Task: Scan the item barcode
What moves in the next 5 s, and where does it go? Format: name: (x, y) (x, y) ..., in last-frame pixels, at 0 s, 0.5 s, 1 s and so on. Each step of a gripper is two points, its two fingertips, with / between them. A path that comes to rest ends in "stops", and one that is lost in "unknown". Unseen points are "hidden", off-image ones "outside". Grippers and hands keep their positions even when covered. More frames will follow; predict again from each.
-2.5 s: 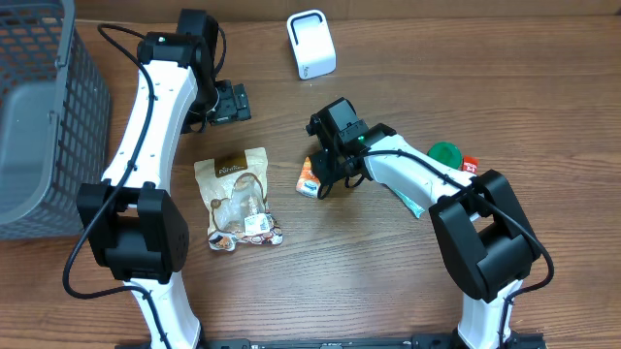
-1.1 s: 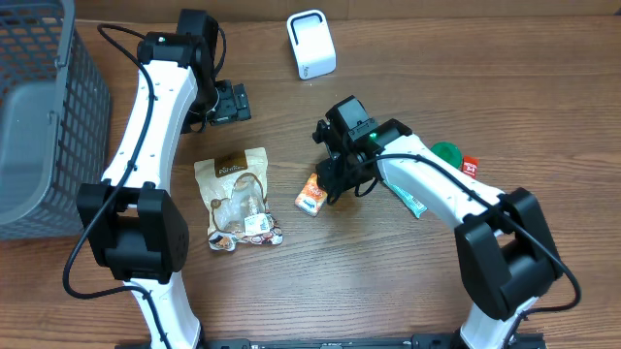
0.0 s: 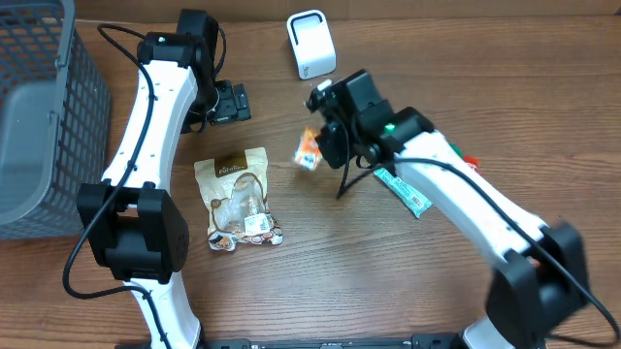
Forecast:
small orange packet: (310, 148) (310, 147) (313, 149) (319, 159) (325, 169) (327, 172) stops
robot's right gripper: (324, 137)/(325, 137) (326, 136)/(326, 136) (325, 137)/(325, 137) (331, 138)/(331, 138) (339, 160)/(339, 160) (331, 169)/(343, 154) (338, 166)/(361, 162) (337, 167)/(346, 169) (333, 180)/(341, 183) (336, 178)/(344, 181) (339, 180)/(339, 180)

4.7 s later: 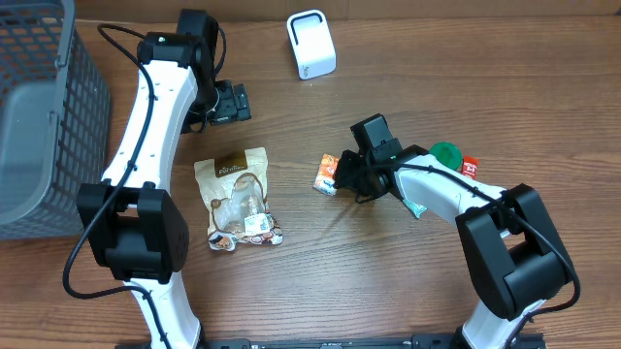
small orange packet: (328, 174) (327, 177) (340, 174) (357, 195) (362, 198) (359, 184) (353, 150) (344, 98) (340, 41) (337, 7) hidden
robot's right gripper: (336, 178)/(344, 181) (336, 181)/(336, 181) (348, 179)/(348, 179) (368, 201)/(368, 201) (371, 199)/(371, 200) (368, 187)/(368, 187) (360, 152)/(360, 152) (357, 64)/(357, 64) (369, 3)/(369, 3) (335, 27)/(335, 27) (331, 25)/(331, 24)

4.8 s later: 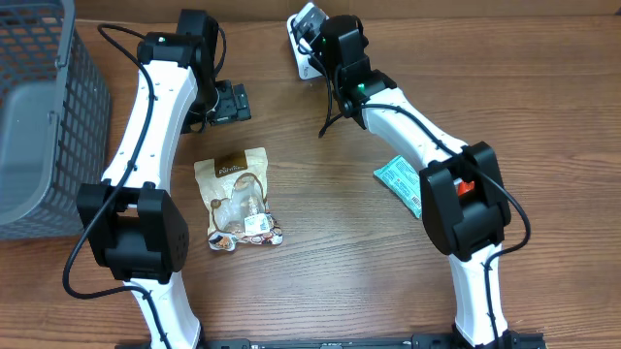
small orange packet: hidden hidden hidden hidden (393, 157) (404, 170) (414, 183) stops
robot's left gripper: (195, 129)/(242, 118) (195, 129)/(242, 118) (195, 129)/(242, 118) (195, 129)/(242, 118) (195, 129)/(242, 118) (195, 129)/(242, 118) (195, 129)/(242, 118) (195, 129)/(242, 118) (195, 129)/(242, 118) (197, 127)/(243, 116) (215, 159)/(217, 159)
robot's right gripper: (331, 31)/(331, 31) (327, 21)/(327, 21) (325, 33)/(325, 33) (330, 25)/(330, 25) (390, 96)/(390, 96) (408, 174)/(409, 174) (405, 176)/(426, 171) (317, 164)/(336, 163) (240, 206)/(280, 189) (245, 203)/(287, 186) (270, 190)/(314, 187)

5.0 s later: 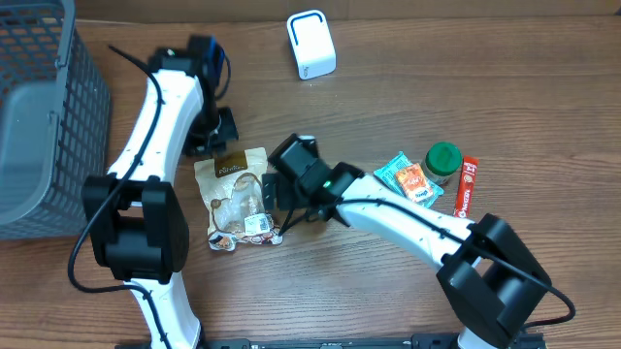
beige and brown snack pouch: (238, 200) (246, 206) (274, 226) (278, 233) (278, 233) (278, 233) (282, 213) (288, 195) (303, 179) (309, 174) (309, 174)
robot's left gripper: (215, 159)/(217, 159) (221, 183)/(224, 182) (272, 191)/(276, 191) (267, 174)/(268, 174) (260, 223)/(262, 223) (271, 292)/(274, 292) (256, 271)/(261, 270) (246, 237)/(257, 236) (229, 222)/(263, 211) (247, 214)/(279, 199) (272, 209)/(298, 192)
robot's right gripper: (270, 190)/(314, 187) (283, 185)/(326, 186) (304, 182)/(347, 189) (330, 175)/(372, 187) (330, 175)/(373, 187) (330, 175)/(373, 186) (329, 173)/(371, 185) (326, 177)/(368, 189) stops

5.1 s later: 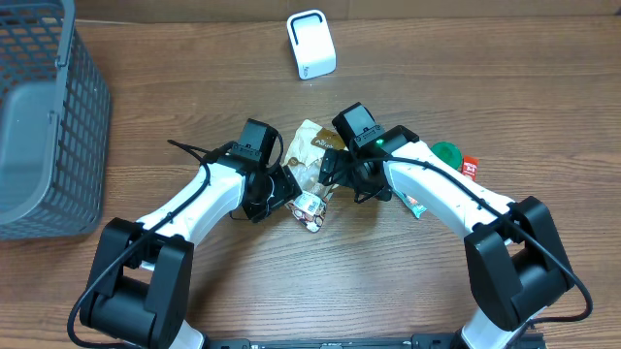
beige and brown snack pouch: (309, 174) (298, 177) (288, 179) (279, 178) (283, 176) (284, 175) (277, 201) (271, 226) (268, 236) (270, 235) (274, 234)
robot's left gripper: (273, 209)/(297, 194) (273, 204)/(292, 192) (248, 206)/(269, 201) (225, 200)/(255, 196) (222, 203)/(264, 193) (223, 201)/(265, 190) (219, 196)/(261, 184) (220, 208)/(260, 193) (212, 241)/(252, 225) (228, 254)/(251, 241) (222, 211)/(251, 199)
robot's right gripper: (326, 178)/(368, 188) (326, 179)/(369, 189) (316, 194)/(358, 196) (298, 189)/(336, 179) (288, 154)/(315, 143) (294, 170)/(318, 163) (287, 217)/(312, 214) (287, 202)/(324, 199) (291, 198)/(334, 193) (292, 188)/(336, 183) (293, 187)/(337, 182)

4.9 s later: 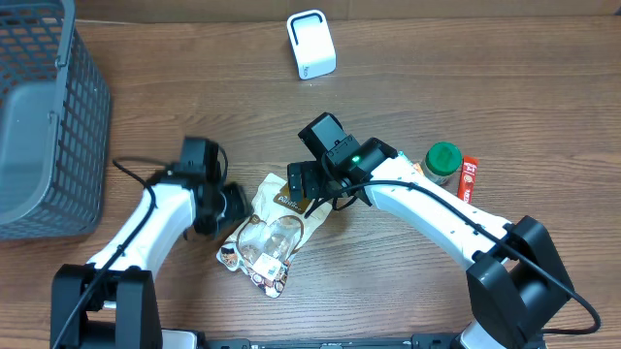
beige and brown snack pouch: (274, 234) (274, 234) (276, 233) (282, 231) (287, 224) (291, 221) (292, 220) (292, 220) (288, 219) (281, 217) (279, 215)
robot's left gripper: (228, 219)/(250, 209) (212, 246)/(244, 227) (235, 271)/(255, 252) (232, 251)/(249, 234) (234, 219)/(254, 207) (243, 219)/(264, 210) (247, 218)/(264, 210) stops
robot's right gripper: (293, 187)/(337, 182) (293, 187)/(337, 182) (293, 187)/(337, 182) (293, 187)/(337, 182) (295, 189)/(339, 185) (293, 191)/(337, 188) (298, 203)/(342, 202) (297, 212)/(338, 214) (281, 211)/(319, 218) (286, 210)/(307, 217) (288, 210)/(305, 215)

